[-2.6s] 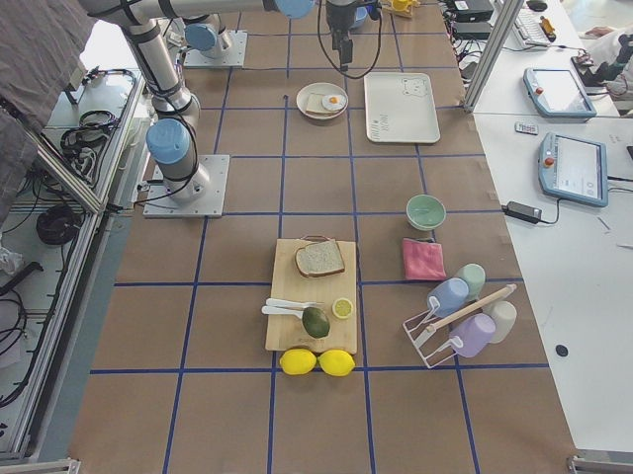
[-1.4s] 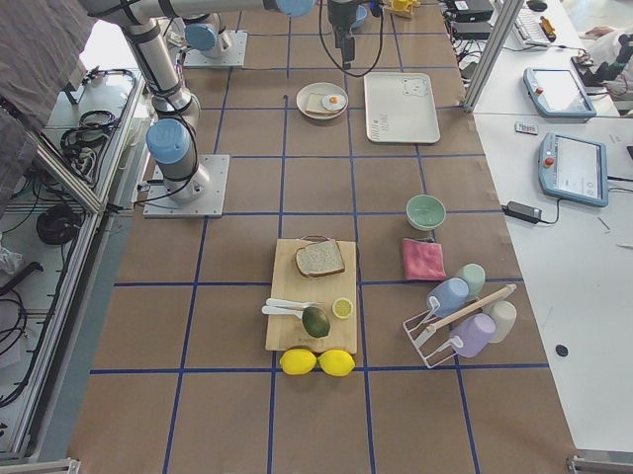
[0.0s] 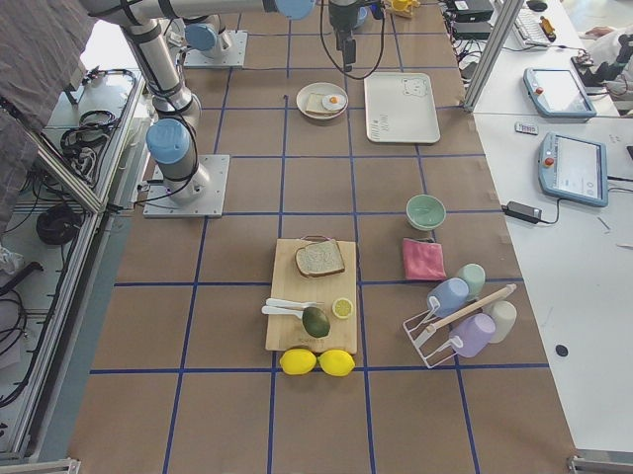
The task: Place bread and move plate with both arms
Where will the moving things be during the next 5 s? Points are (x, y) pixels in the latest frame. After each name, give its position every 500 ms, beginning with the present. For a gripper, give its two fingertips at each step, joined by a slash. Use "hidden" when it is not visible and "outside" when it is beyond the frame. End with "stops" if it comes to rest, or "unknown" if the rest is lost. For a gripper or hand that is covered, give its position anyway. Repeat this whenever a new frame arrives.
robot's right gripper: (341, 51)/(348, 71) (341, 51)/(347, 71) (341, 52)/(347, 72) (344, 58)/(351, 78) (351, 106)/(356, 130) (348, 173)/(353, 202) (345, 220)/(349, 248) (338, 242)/(340, 266) (328, 258)/(330, 277) (325, 263)/(327, 277) (322, 268)/(324, 280)

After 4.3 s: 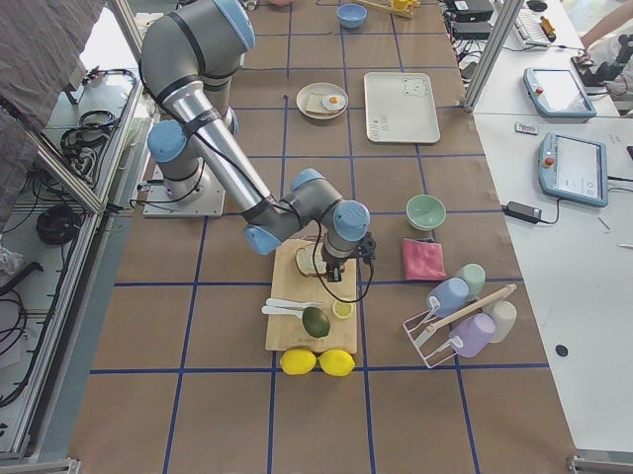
slice of bread: (319, 259) (319, 259) (319, 259) (319, 259) (319, 259) (321, 254) (333, 221) (345, 188) (351, 156) (342, 124) (334, 93)
robot's right gripper: (326, 261)/(328, 277) (324, 266)/(325, 278) (321, 268)/(322, 280) (322, 267)/(324, 278) (322, 273)/(322, 273) (321, 274)/(321, 274) (325, 252)/(325, 252) (350, 191)/(350, 191) (363, 116)/(363, 116) (358, 85)/(358, 86) (337, 78)/(337, 79)

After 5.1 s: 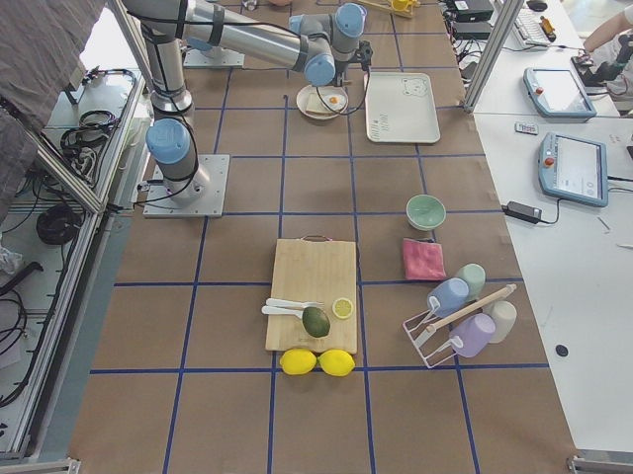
slice of bread: (331, 84) (328, 89) (324, 93) (325, 98) (326, 100) (326, 100) (326, 100) (326, 100) (326, 100) (333, 99) (346, 98)
round cream plate: (322, 101) (322, 101) (322, 101) (322, 101) (322, 101) (322, 101) (322, 101) (322, 101) (322, 101) (330, 100) (343, 98)
robot's left gripper: outside outside outside outside outside (327, 1)/(335, 12) (317, 48)/(327, 60) (305, 72)/(315, 83) (308, 84)/(312, 90) (316, 87)/(317, 88) (333, 74)/(334, 74)
robot's right gripper: (333, 81)/(333, 81) (322, 90)/(322, 90) (324, 92)/(324, 92) (325, 94)/(325, 95) (329, 86)/(330, 100) (353, 64)/(358, 86) (356, 59)/(365, 77) (348, 51)/(357, 67) (350, 52)/(357, 70) (347, 48)/(351, 68) (346, 50)/(349, 70)

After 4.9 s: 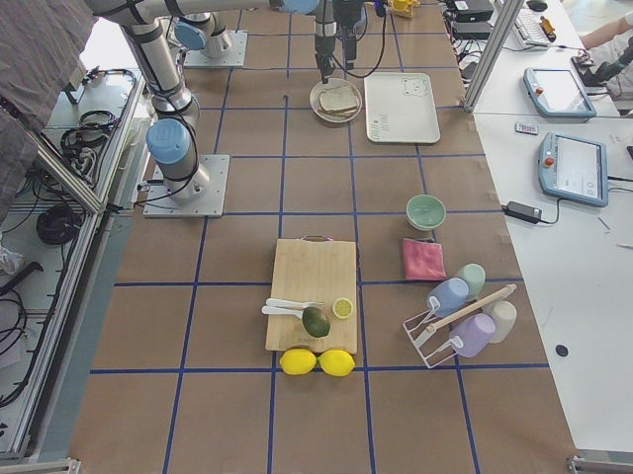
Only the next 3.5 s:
slice of bread: (338, 99) (364, 94) (389, 90) (398, 97) stops
round cream plate: (335, 100) (361, 95) (386, 91) (394, 99) (395, 105) stops
robot's left gripper: (328, 79)/(329, 80) (356, 59)/(356, 59) (377, 70)/(378, 70) (379, 81)/(381, 82) (376, 64)/(385, 69) (344, 22)/(354, 32) outside outside

